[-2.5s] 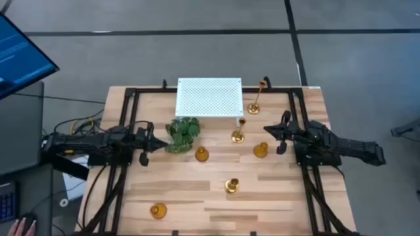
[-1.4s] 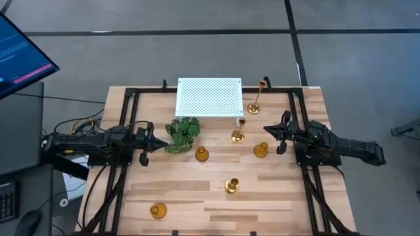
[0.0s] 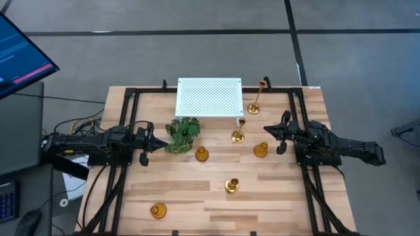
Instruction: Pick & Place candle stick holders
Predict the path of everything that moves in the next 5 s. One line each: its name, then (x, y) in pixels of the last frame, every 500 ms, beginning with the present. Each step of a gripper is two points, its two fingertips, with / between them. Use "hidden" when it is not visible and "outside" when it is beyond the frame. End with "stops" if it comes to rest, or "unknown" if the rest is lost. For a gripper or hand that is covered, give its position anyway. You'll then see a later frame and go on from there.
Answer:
robot's left gripper: (168, 145)/(168, 145) (168, 145)/(168, 145) (168, 145)/(168, 145) (168, 144)/(168, 144) (167, 131)/(167, 131) (169, 132)/(169, 132) stops
robot's right gripper: (264, 127)/(264, 127) (264, 127)/(264, 127) (264, 127)/(264, 127) (264, 127)/(264, 127) (267, 117)/(267, 117) (263, 113)/(263, 113) (260, 108)/(262, 105) (253, 99)/(258, 96) (251, 94)/(257, 91) (252, 101)/(257, 98) (259, 101)/(263, 98)

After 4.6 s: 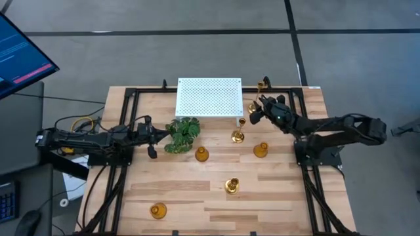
tall gold candlestick holder: (256, 99) (257, 97) (257, 98) (259, 95) (261, 92) (255, 83) (237, 71) (220, 75) (222, 74) (226, 72) (228, 71)
robot's right gripper: (253, 101)/(258, 99) (258, 99)/(263, 97) (255, 97)/(264, 93) (257, 92)/(261, 90) (259, 90)/(260, 90) (259, 77)/(259, 77) (232, 67)/(232, 67) (217, 70)/(217, 70) (220, 69)/(220, 69) (223, 69)/(223, 69) (227, 67)/(227, 67)

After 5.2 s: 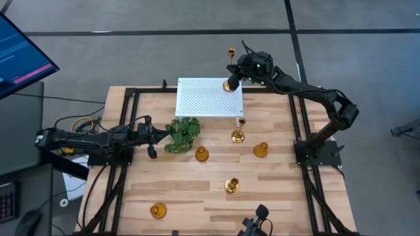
robot's right gripper: (227, 67)/(228, 67) (228, 69)/(231, 65) (247, 86)/(251, 79) (251, 119)/(252, 114) (249, 131)/(249, 127) (242, 133)/(243, 130) (236, 134)/(237, 130) (236, 134)/(237, 130) (240, 138)/(240, 136) (239, 134)/(240, 131) (235, 129)/(236, 127)

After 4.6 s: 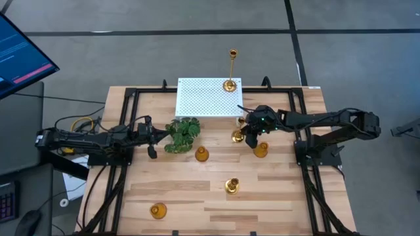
medium gold candlestick holder: (239, 131) (239, 132) (239, 133) (234, 128) (233, 109) (233, 90) (224, 90) (218, 89) stops
robot's right gripper: (239, 133)/(240, 130) (235, 129)/(236, 127) (235, 128)/(235, 128) (230, 126)/(230, 126) (231, 99)/(231, 99) (232, 85)/(232, 85) (220, 84)/(220, 84) (214, 84)/(214, 83) (214, 85)/(214, 85) (215, 87)/(216, 86) (219, 88)/(219, 86)

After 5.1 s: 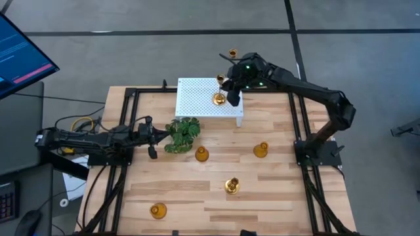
robot's right gripper: (220, 89)/(221, 86) (239, 99)/(240, 96) (245, 112)/(245, 110) (246, 120)/(246, 120) (246, 123)/(246, 123) (245, 122)/(245, 122) (244, 139)/(244, 139) (244, 161)/(244, 161) (242, 174)/(242, 174) (237, 179)/(235, 174) (235, 191)/(230, 181)

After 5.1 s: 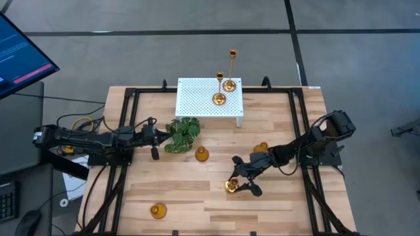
short gold candlestick holder: (232, 186) (232, 186) (233, 185) (231, 159) (230, 129) (233, 107) (236, 98) stops
robot's right gripper: (234, 192)/(229, 183) (233, 189)/(231, 186) (231, 184)/(231, 184) (232, 157)/(232, 156) (228, 128)/(228, 128) (232, 103)/(232, 103) (236, 95)/(236, 95) (232, 92)/(232, 92) (231, 94)/(231, 94) (232, 95)/(232, 95) (233, 99)/(235, 96)

